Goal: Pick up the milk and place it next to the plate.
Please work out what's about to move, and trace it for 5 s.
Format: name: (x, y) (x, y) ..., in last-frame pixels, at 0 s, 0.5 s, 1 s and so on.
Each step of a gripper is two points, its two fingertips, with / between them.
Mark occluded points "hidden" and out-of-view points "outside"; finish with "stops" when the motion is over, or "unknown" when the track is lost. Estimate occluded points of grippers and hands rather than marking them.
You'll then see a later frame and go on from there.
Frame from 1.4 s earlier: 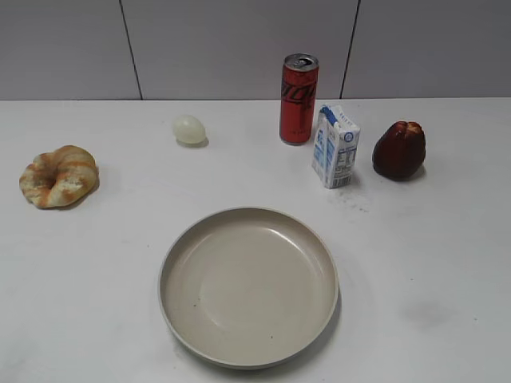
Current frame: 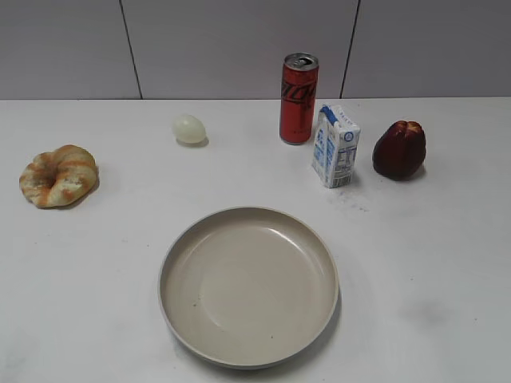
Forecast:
blue and white milk carton: (336, 146) (336, 146) (336, 146) (336, 146) (332, 138) (328, 130) (323, 122) (194, 166) (130, 215) (127, 229) (132, 244)
robot's right gripper: outside (483, 48)/outside (338, 95)/(381, 83) (324, 134)/(358, 125) (329, 141)/(346, 136) (332, 138)/(348, 133) (307, 111)/(323, 104) (175, 149)/(197, 139) (106, 197)/(136, 190) (112, 210)/(139, 208) (120, 232)/(148, 230)

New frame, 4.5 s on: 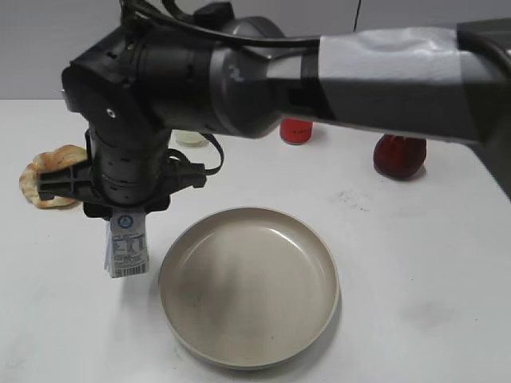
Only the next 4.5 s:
blue and white milk carton: (127, 229) (132, 244) (130, 250) stops
robot's right gripper: (112, 211)/(140, 209) (120, 232)/(148, 230) (110, 232)/(152, 229) (94, 156)/(159, 138) (202, 104)/(249, 91) (416, 147)/(465, 140) outside outside stops

